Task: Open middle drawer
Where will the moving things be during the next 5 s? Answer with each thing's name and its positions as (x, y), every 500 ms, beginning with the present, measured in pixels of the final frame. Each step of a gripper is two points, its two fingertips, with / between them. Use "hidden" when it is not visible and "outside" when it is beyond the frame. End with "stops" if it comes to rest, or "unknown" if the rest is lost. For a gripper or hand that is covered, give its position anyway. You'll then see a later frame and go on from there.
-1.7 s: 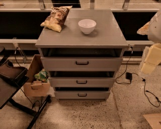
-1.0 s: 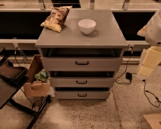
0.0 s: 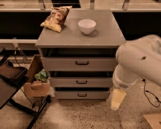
gray drawer with black handle: (82, 79) (82, 79) (82, 79) (82, 79) (82, 79) (82, 79) (82, 79) (82, 80) (82, 81) (82, 82) (82, 83)
robot gripper with yellow fingers: (114, 109)/(118, 74) (107, 112)/(110, 84) (102, 112)/(106, 87) (100, 111)/(103, 87) (98, 107)/(101, 87) (99, 102)/(100, 84) (99, 98)/(100, 82) (99, 95)/(100, 80) (100, 92)/(100, 83) (100, 89)/(100, 85) (100, 88)/(100, 85)

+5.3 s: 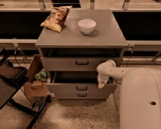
gray drawer with black handle: (82, 82) (82, 83) (82, 83) (82, 83) (82, 83) (82, 85) (82, 88) (82, 88) stops
robot gripper with yellow fingers: (100, 88)/(100, 85) (100, 91)/(100, 84) (100, 93)/(100, 81) (99, 96)/(100, 81) (97, 98)/(98, 87) (97, 95)/(98, 92) (98, 99)/(98, 94) (98, 99)/(98, 95) (98, 100)/(99, 97) (98, 100)/(99, 97) (99, 98)/(100, 95)

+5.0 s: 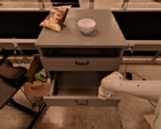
gray drawer with black handle: (82, 89) (82, 91) (82, 91) (82, 91) (82, 91) (82, 92) (82, 92) (82, 94) (82, 96) (82, 99) (82, 100)
robot gripper with yellow fingers: (99, 98)/(100, 95) (100, 100)/(100, 98) (100, 101)/(100, 99) (99, 101)/(100, 99) (99, 101)/(100, 99) (99, 109)/(101, 95) (99, 113)/(102, 93) (98, 118)/(100, 102) (99, 120)/(100, 111) (100, 125)/(101, 112) (100, 128)/(101, 106)

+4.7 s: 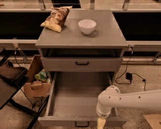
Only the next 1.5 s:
robot gripper with yellow fingers: (100, 128)/(101, 108) (100, 128)/(101, 104) (106, 122)/(107, 94) (115, 112)/(117, 81)

